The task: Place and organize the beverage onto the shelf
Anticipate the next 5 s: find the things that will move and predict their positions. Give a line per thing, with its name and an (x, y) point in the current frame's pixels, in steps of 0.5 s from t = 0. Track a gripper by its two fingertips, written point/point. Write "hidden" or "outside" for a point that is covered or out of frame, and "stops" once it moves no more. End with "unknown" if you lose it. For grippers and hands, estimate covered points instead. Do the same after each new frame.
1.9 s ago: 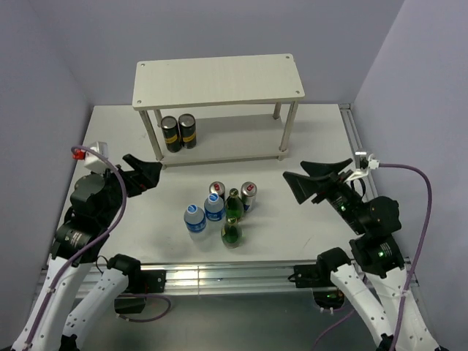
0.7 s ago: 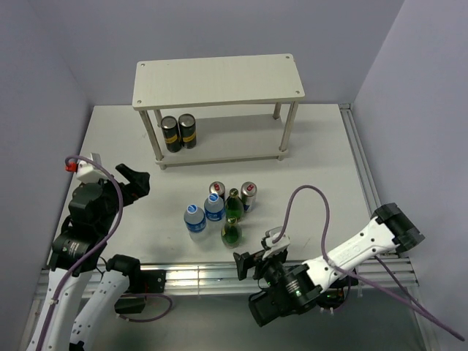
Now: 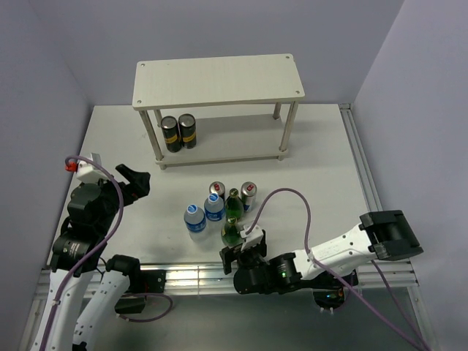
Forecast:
green glass bottle: (231, 233) (231, 233) (231, 230) (236, 234) (257, 176) (276, 93) (272, 65) stops
robot's right gripper: (221, 251)/(244, 240) (217, 238)/(241, 229) (218, 232)/(237, 225) (228, 239)/(248, 231) (232, 195)/(258, 189) (258, 88)/(287, 89) (256, 70)/(280, 71) (260, 66)/(283, 67) (255, 64)/(283, 67) (261, 67)/(290, 70) (237, 144)/(267, 138)

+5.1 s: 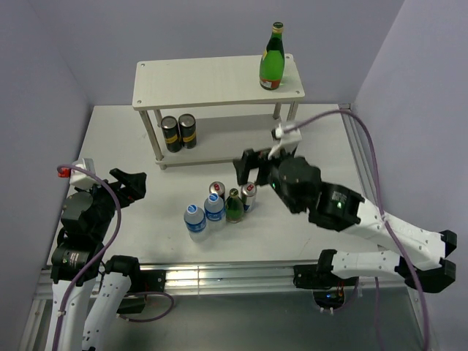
green glass bottle: (234, 207) (234, 207) (234, 207) (233, 204) (231, 201) (233, 201) (235, 188) (233, 108) (228, 74) (239, 66) (244, 63)
water bottle with blue label: (214, 211) (214, 211) (214, 211) (209, 207) (204, 203) stops
robot's right gripper: (235, 159)/(264, 152) (237, 228)/(262, 220) (226, 222)/(250, 216) (220, 210)/(244, 206) (217, 207)/(241, 203) (220, 203)/(239, 200) (222, 199)/(244, 195) (211, 107)/(238, 107) (216, 81)/(241, 80) (231, 71)/(255, 72) (233, 68)/(256, 70)

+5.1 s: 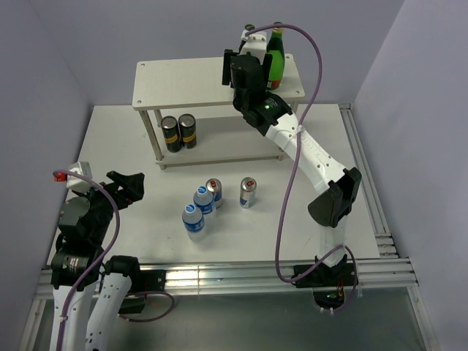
water bottle with blue label: (194, 222) (194, 222) (194, 222) (194, 222) (193, 221) (186, 213) (184, 211) (187, 205) (203, 195) (263, 150) (266, 138)
robot's right gripper: (232, 68)/(256, 70) (227, 82)/(255, 83) (223, 104)/(253, 103) (213, 219)/(238, 206) (182, 255)/(204, 238) (173, 225)/(197, 214) (171, 217)/(195, 209) (176, 209)/(193, 204) (188, 195)/(210, 188) (251, 152)/(271, 153) (261, 142)/(279, 144)

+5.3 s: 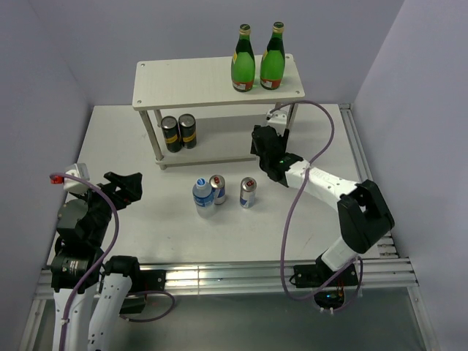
water bottle with blue label: (268, 131) (264, 122) stops
robot's right gripper: (259, 141)/(276, 143) (256, 125)/(272, 129) (257, 122)/(273, 125) (254, 118)/(276, 124) (255, 118)/(277, 125) (253, 130)/(276, 135) (239, 170)/(265, 169) (201, 236)/(223, 222) (182, 213)/(207, 206) (194, 205)/(219, 202) (196, 191)/(214, 190)

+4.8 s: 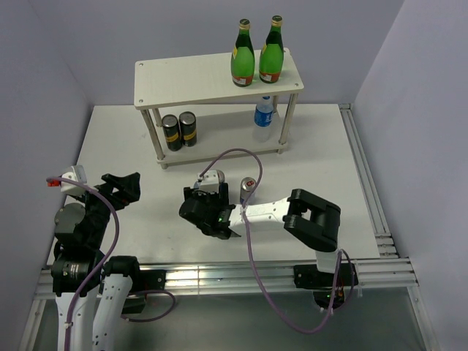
water bottle with blue label: (205, 193) (207, 194) (221, 181) (248, 136) (239, 125) (239, 116) stops
robot's right gripper: (194, 196)/(218, 193) (197, 192)/(213, 190) (209, 176)/(229, 174) (235, 136)/(254, 137) (229, 132)/(246, 132) (230, 123)/(246, 124) (232, 122)/(247, 123) (232, 116)/(247, 119) (229, 114)/(251, 118) (228, 114)/(252, 118) (236, 139)/(261, 140)

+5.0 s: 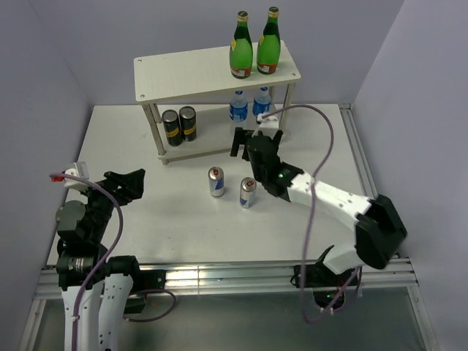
silver and blue can: (216, 182) (216, 182) (216, 182) (216, 182) (215, 181) (207, 167) (184, 112) (157, 55) (154, 55) (149, 59) (152, 62)
robot's left gripper: (120, 175)/(142, 169) (155, 146)/(178, 139) (183, 198)/(207, 200) (198, 198)/(222, 201) (205, 183)/(228, 184) (206, 175)/(220, 176) (172, 104)/(190, 102) (156, 57)/(175, 54) (147, 65)/(164, 63) (141, 68)/(167, 64) (140, 78)/(169, 73)
robot's right gripper: (236, 139)/(262, 141) (268, 153)/(294, 158) (268, 178)/(294, 181) (271, 182)/(296, 186) (273, 187)/(298, 190) (271, 189)/(296, 193) (268, 195)/(292, 197) (266, 202)/(290, 204) (257, 213)/(279, 212) (247, 217)/(268, 216) (241, 216)/(263, 214)

